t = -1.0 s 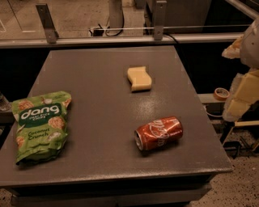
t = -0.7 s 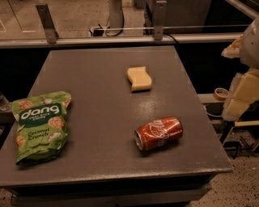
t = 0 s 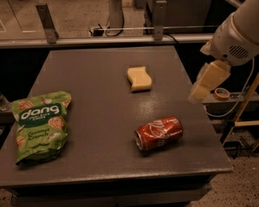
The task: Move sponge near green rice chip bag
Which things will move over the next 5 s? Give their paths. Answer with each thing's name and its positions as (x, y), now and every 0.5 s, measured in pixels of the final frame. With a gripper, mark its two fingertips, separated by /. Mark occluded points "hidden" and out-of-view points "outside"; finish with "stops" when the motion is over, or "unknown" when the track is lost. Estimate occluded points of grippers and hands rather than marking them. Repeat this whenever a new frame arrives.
yellow sponge: (139, 79) (139, 79) (139, 79) (139, 79) (139, 79) (139, 79) (139, 79) (136, 80) (135, 79) (133, 71) (132, 63)
robot gripper with yellow fingers: (193, 101)/(202, 50) (188, 98)/(197, 49) (171, 90)/(185, 48) (156, 85)/(172, 49) (145, 89)/(163, 55) (138, 92)/(155, 59) (134, 93)/(147, 65) (132, 90)/(140, 73) (133, 87)/(137, 76) (132, 79)/(136, 70) (131, 72)/(134, 63)

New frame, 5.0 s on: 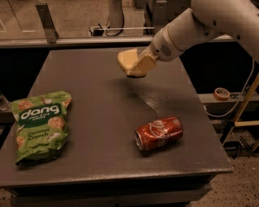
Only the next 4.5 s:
yellow sponge: (132, 63) (120, 66) (94, 77) (73, 89) (61, 99) (61, 99) (60, 100) (80, 106) stops
robot gripper with yellow fingers: (131, 72)/(134, 63) (121, 75)/(124, 66) (99, 87)/(101, 75) (80, 99)/(80, 84) (70, 108)/(68, 91) (70, 108)/(68, 91) (69, 110)/(67, 91) (77, 120)/(71, 75) (84, 119)/(78, 75) (102, 116)/(98, 74)

